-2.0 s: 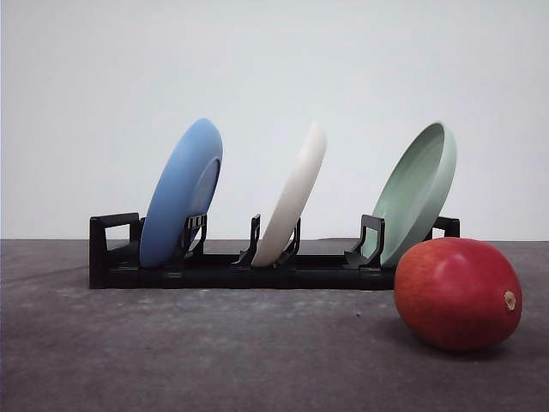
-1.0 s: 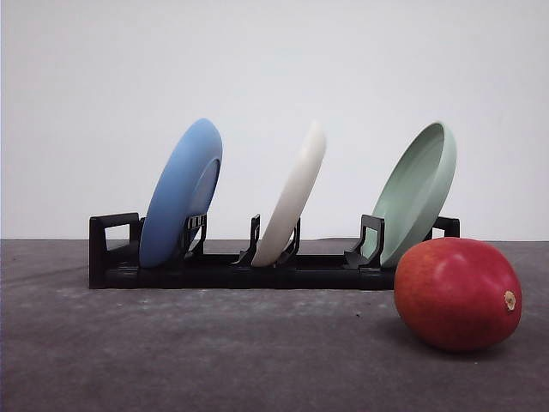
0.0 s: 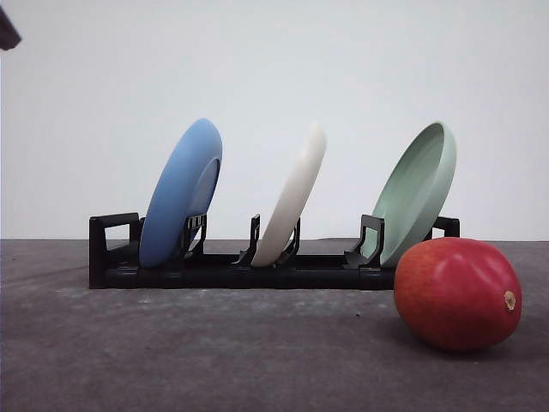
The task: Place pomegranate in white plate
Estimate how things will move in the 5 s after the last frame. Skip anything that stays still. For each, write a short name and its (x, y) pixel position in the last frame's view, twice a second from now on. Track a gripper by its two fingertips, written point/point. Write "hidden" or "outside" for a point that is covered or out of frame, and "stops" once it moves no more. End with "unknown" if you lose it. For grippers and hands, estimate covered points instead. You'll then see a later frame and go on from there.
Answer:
white plate: (291, 194) (291, 194) (291, 194) (291, 194) (291, 194) (291, 194) (290, 184) (286, 154) (275, 103) (227, 58) (185, 100)
robot's left gripper: (20, 42)/(20, 42) (25, 33)/(47, 16) (135, 31)/(157, 13) (253, 93)/(283, 88) (305, 141)/(338, 143) (309, 178)/(336, 181) (320, 184)/(322, 184) (318, 141)/(318, 141) (302, 54)/(303, 54) outside (190, 46)/(190, 46)

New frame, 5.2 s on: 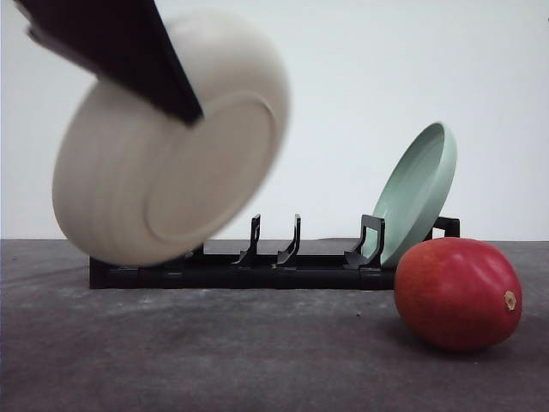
white plate: (172, 140) (212, 216) (246, 284) (239, 301) (231, 318) (226, 329) stops
red pomegranate: (457, 294) (457, 294) (457, 294) (457, 294) (457, 294) (457, 294) (457, 294) (457, 294) (459, 294) (443, 259) (367, 224)
robot's left gripper: (194, 116)/(195, 116) (234, 289)/(234, 290) (205, 324)/(199, 341) (170, 308)/(145, 370) (129, 124)/(151, 103) (15, 50)/(52, 38) outside/(25, 88) stops
robot's right gripper: outside outside outside outside outside outside (523, 74)/outside (434, 192)/(500, 222) (401, 286)/(470, 304) (437, 302)/(489, 312) (297, 216)/(341, 228)

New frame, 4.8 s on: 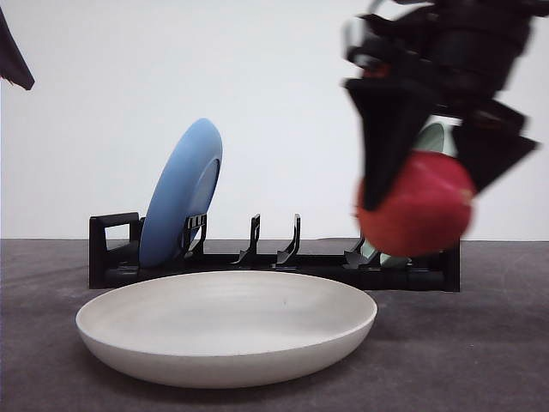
red pomegranate: (415, 204) (295, 253) (247, 277) (247, 280) (248, 281) (247, 280) (245, 280) stops
robot's left gripper: outside/(26, 86) outside/(26, 86) outside/(26, 86) outside/(26, 86) outside/(26, 86) outside/(26, 86) outside/(26, 86) outside/(18, 97) outside outside outside
robot's right gripper: (370, 218)/(415, 230) (220, 262)/(268, 269) (199, 294)/(250, 298) (196, 294)/(250, 298) (191, 296)/(254, 302) (177, 208)/(244, 225) (271, 136)/(324, 162) (463, 171)/(520, 192) (502, 181)/(505, 182) stops

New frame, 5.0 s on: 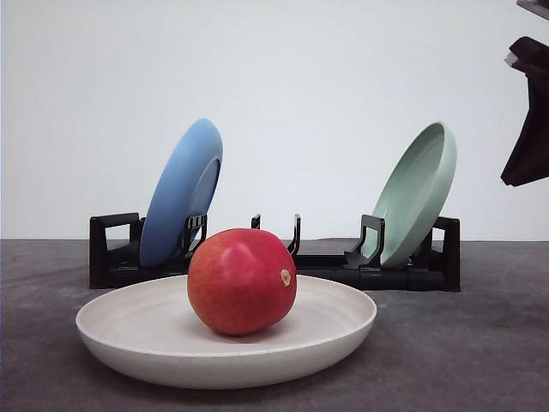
robot's right gripper: (502, 180)/(504, 181) (501, 180)/(504, 181) (492, 165)/(495, 166) (494, 116)/(496, 117) outside outside outside stops

